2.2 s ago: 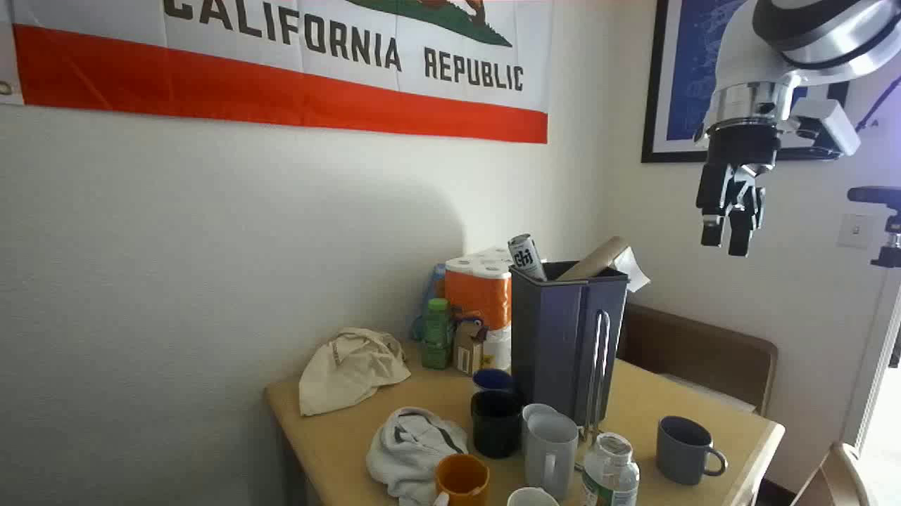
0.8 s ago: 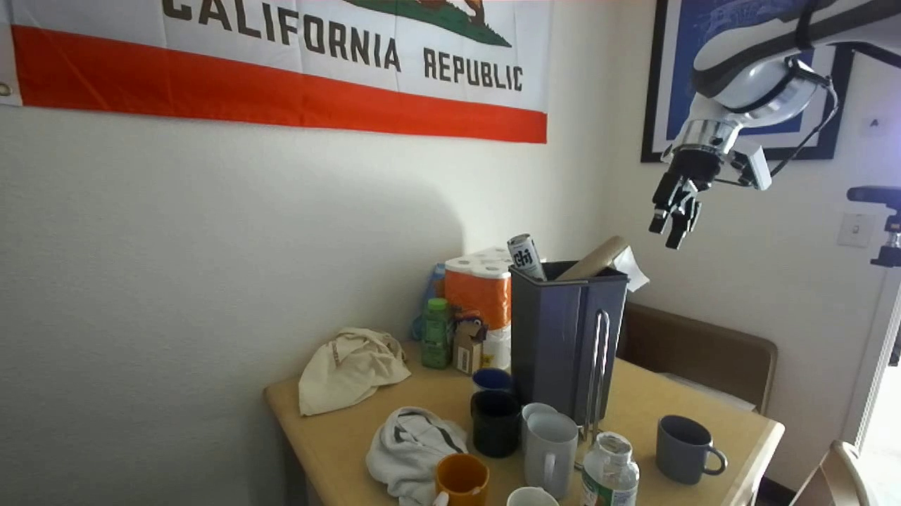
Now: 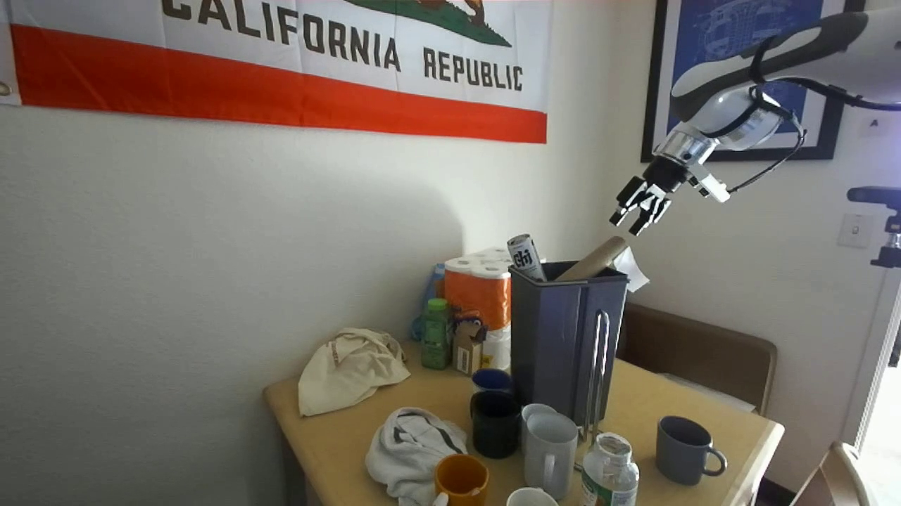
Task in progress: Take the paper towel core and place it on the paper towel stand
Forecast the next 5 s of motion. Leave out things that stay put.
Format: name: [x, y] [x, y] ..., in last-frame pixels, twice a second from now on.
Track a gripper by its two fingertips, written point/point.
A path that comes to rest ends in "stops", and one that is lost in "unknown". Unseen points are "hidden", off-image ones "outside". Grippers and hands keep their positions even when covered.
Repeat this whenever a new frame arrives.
brown cardboard paper towel core: [576, 275] [576, 275] [576, 275] [578, 271] [583, 266] [593, 243] [623, 206] [647, 193] [639, 196] [624, 217] [621, 237]
gripper: [632, 234]/[614, 225] [625, 242]/[606, 233] [620, 253]/[602, 238] [610, 253]/[596, 234] [613, 252]/[606, 240] [618, 216]/[615, 212] [639, 165]/[637, 163] [662, 144]/[660, 142] [642, 159]/[640, 158] [625, 178]/[623, 176] [624, 201]/[622, 199]

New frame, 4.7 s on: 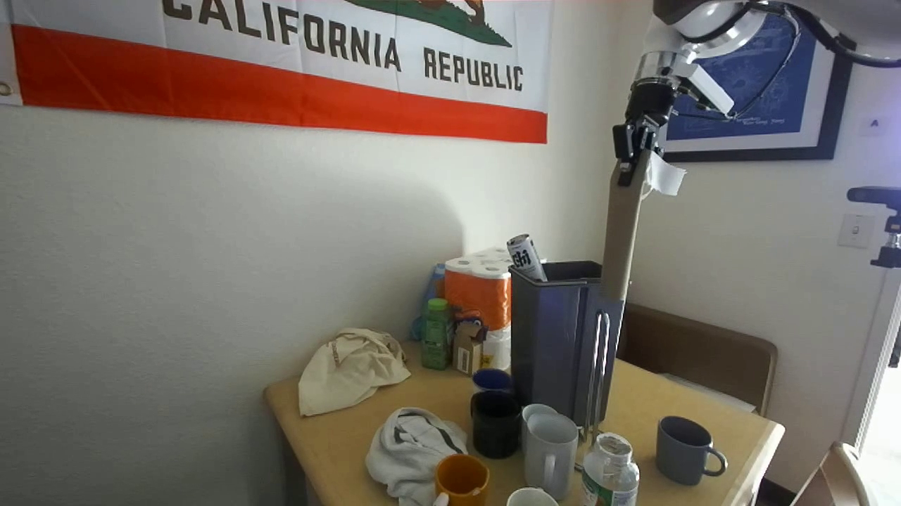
brown cardboard paper towel core: [621, 225] [621, 239] [621, 239] [624, 239] [621, 236] [619, 233] [617, 234] [615, 238] [613, 242] [612, 247] [612, 252]
gripper: [625, 187]/[623, 186] [623, 201]/[621, 200] [624, 201]/[622, 200] [627, 201]/[624, 200] [622, 207]/[621, 207] [621, 201]/[619, 201] [619, 195]/[618, 195] [621, 202]/[619, 202] [617, 203]/[615, 203] [614, 210]/[612, 209] [616, 214]/[614, 213]

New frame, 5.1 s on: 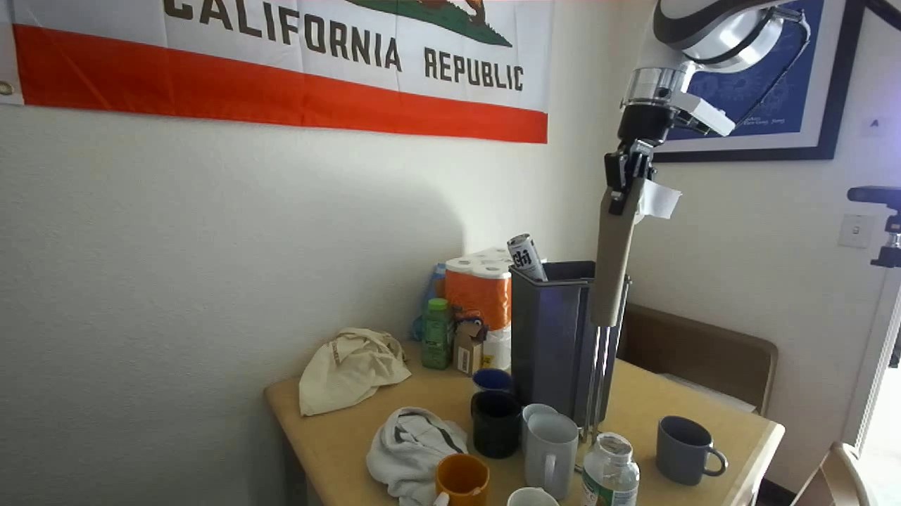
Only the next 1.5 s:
brown cardboard paper towel core: [612, 253] [610, 283] [603, 330] [597, 378]

